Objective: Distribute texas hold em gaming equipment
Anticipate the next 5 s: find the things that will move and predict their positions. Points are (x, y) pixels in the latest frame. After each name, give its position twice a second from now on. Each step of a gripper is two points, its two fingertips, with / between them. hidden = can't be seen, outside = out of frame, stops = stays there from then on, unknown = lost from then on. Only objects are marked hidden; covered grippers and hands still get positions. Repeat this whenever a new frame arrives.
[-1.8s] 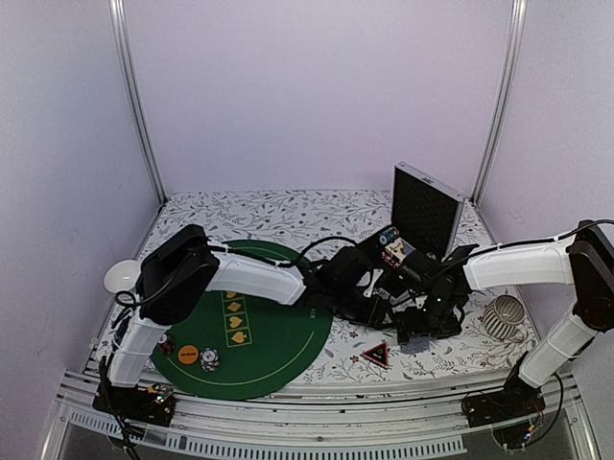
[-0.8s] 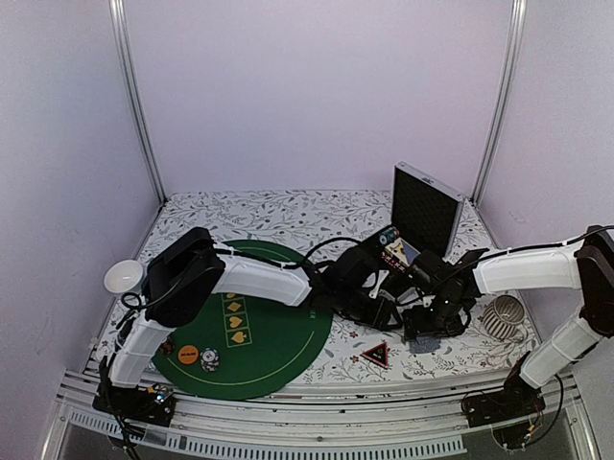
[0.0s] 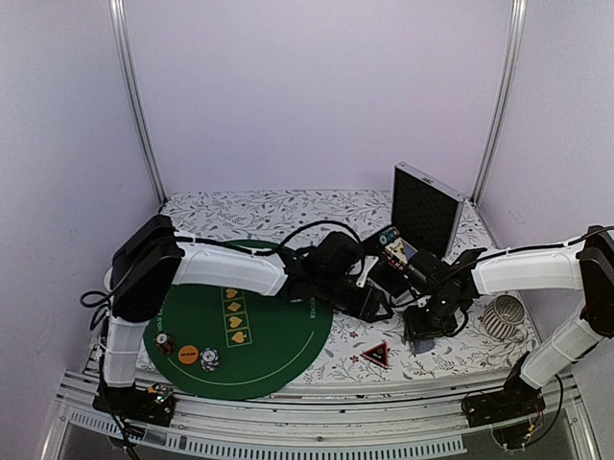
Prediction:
blue-backed card deck: (422, 342) (392, 339) (330, 327) (284, 319) (279, 320) (275, 320) (279, 316) (282, 312) (292, 307) (294, 299) (283, 300)
robot's left gripper: (375, 309)/(390, 313) (326, 294)/(342, 294) (291, 310)/(302, 307) (276, 312)/(285, 309) (280, 313)/(285, 311) (280, 311)/(280, 311) (273, 297)/(273, 298) (277, 302)/(277, 303) (272, 295)/(275, 306) (249, 267)/(262, 319) (275, 280)/(279, 334)
robot's right gripper: (406, 338)/(427, 335) (373, 340)/(391, 330) (315, 336)/(328, 319) (295, 336)/(304, 317) (288, 328)/(295, 308) (284, 335)/(300, 293) (312, 301)/(325, 282) (294, 311)/(295, 308) (301, 309)/(303, 307) (308, 302)/(310, 302) (287, 305)/(290, 304)

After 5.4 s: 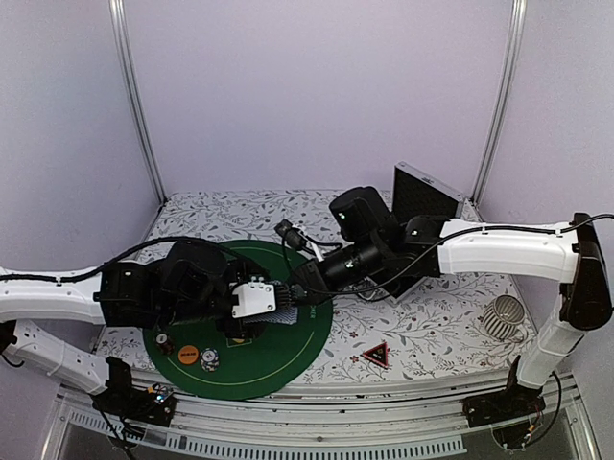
blue-backed card deck: (274, 305) (267, 305) (265, 306) (267, 302) (265, 301) (263, 301) (263, 302) (263, 302) (264, 303) (262, 300) (254, 294)
blue-backed playing card: hidden hidden hidden hidden hidden hidden hidden hidden (268, 301) (285, 285) (307, 258)
robot's left gripper: (266, 272)/(271, 318) (265, 286)/(268, 318) (263, 287)/(266, 321) (263, 290)/(266, 316) (260, 288)/(264, 314) (259, 290)/(262, 315) (259, 291)/(262, 316) (259, 293)/(262, 318) (258, 295)/(261, 320) (260, 293)/(264, 318) (247, 289)/(254, 311)
robot's right gripper: (275, 303)/(278, 302) (269, 301)/(271, 300) (265, 303)/(267, 302) (260, 299)/(270, 296) (267, 296)/(282, 291) (271, 299)/(287, 293) (283, 293)/(296, 289) (280, 289)/(287, 286) (282, 291)/(283, 291) (297, 282)/(298, 282) (325, 243)/(325, 243)

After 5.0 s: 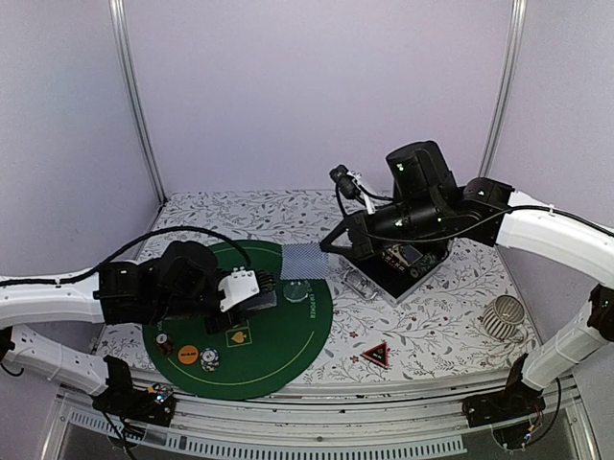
blue-backed card deck: (255, 295) (241, 274) (227, 256) (212, 242) (204, 237) (195, 230) (192, 228) (192, 228) (193, 228) stops
blue-backed playing card: (305, 261) (325, 233) (312, 239) (282, 255) (245, 274) (234, 255) (224, 272) (201, 306) (188, 320) (179, 328) (179, 329)
robot's left gripper: (248, 289)/(255, 312) (230, 272)/(241, 291) (213, 255)/(225, 270) (200, 247)/(213, 259) (193, 245)/(207, 256) (181, 236)/(196, 246) stops
robot's right gripper: (322, 246)/(323, 246) (344, 220)/(344, 220) (325, 222)/(326, 222) (303, 242)/(304, 242) (269, 261)/(270, 261) (249, 249)/(250, 249) (244, 248)/(244, 248) (213, 307)/(213, 307) (205, 306)/(206, 306) (194, 319)/(194, 319) (193, 316)/(199, 319)

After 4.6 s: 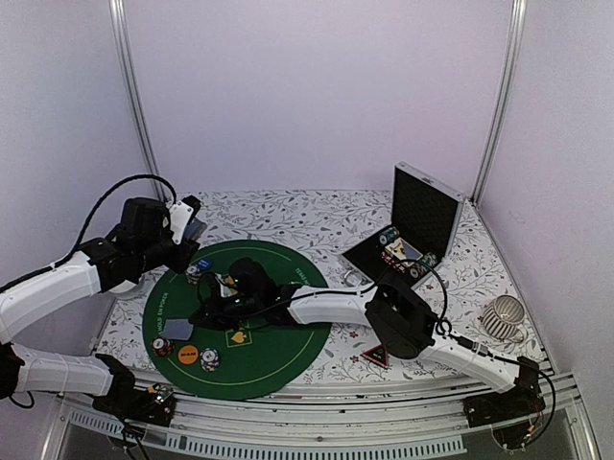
blue-backed card deck: (194, 229) (197, 232) (202, 236) (218, 252) (234, 268) (238, 276) stops
robot's left gripper: (181, 236)/(196, 246) (182, 236)/(198, 246) (191, 242)/(206, 253) (229, 262)/(238, 279) (234, 270)/(242, 288) stops
robot's right gripper: (192, 320)/(194, 321) (196, 311)/(205, 316) (209, 281)/(236, 283) (269, 227)/(291, 230) (245, 260)/(260, 264) (237, 268)/(254, 269) (244, 270)/(260, 268) (247, 267)/(258, 266) (249, 266)/(255, 266) (250, 266)/(257, 266) (254, 262)/(257, 261)

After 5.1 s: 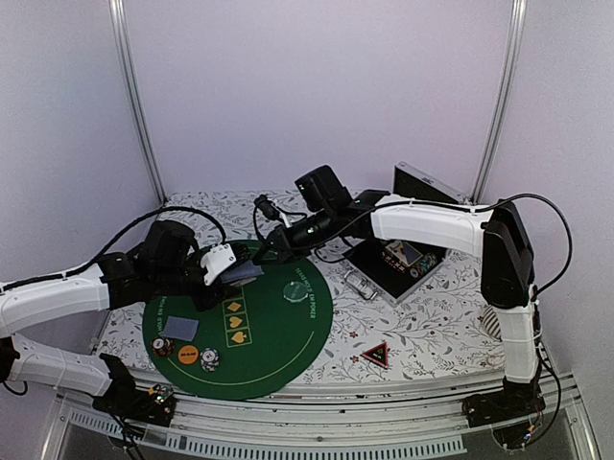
blue-backed card deck: (239, 275) (239, 275) (238, 275) (238, 274) (237, 274) (237, 274) (237, 275) (237, 275) (233, 270) (226, 262) (220, 254)
blue-backed playing card: (243, 270) (244, 269) (242, 268) (239, 268) (240, 270) (242, 271) (244, 271) (251, 264) (269, 215) (251, 229) (232, 243)
robot's left gripper: (231, 273)/(240, 292) (231, 273)/(240, 292) (232, 273)/(240, 292) (231, 272)/(240, 292) (231, 272)/(239, 291) (231, 272)/(239, 291) (229, 274)/(238, 293) (230, 272)/(239, 291) (225, 268)/(235, 287) (209, 259)/(222, 275) (204, 254)/(217, 270)
robot's right gripper: (255, 262)/(256, 262) (255, 257)/(256, 257) (251, 249)/(251, 249) (248, 251)/(250, 251) (247, 256)/(254, 257) (247, 266)/(254, 267) (254, 267)/(255, 267) (261, 254)/(261, 254) (283, 207)/(284, 207) (267, 227)/(267, 227) (239, 245)/(239, 246)

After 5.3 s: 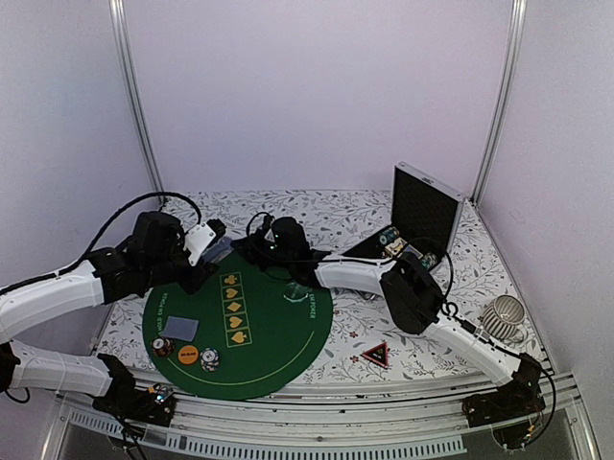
blue-backed card deck: (216, 250) (216, 250) (216, 250) (220, 255) (229, 264) (235, 270) stops
robot's left gripper: (203, 253)/(216, 268) (203, 253)/(217, 268) (204, 253)/(218, 268) (210, 255)/(223, 271) (230, 267)/(239, 285) (231, 268)/(239, 286) (229, 272)/(237, 290) stops
robot's right gripper: (234, 244)/(234, 244) (233, 250)/(235, 253) (224, 232)/(242, 250) (242, 189)/(266, 198) (246, 239)/(261, 236) (240, 265)/(255, 262) (243, 267)/(256, 264) (243, 264)/(256, 261) (232, 269)/(246, 266) (236, 267)/(251, 262) (241, 263)/(257, 257)

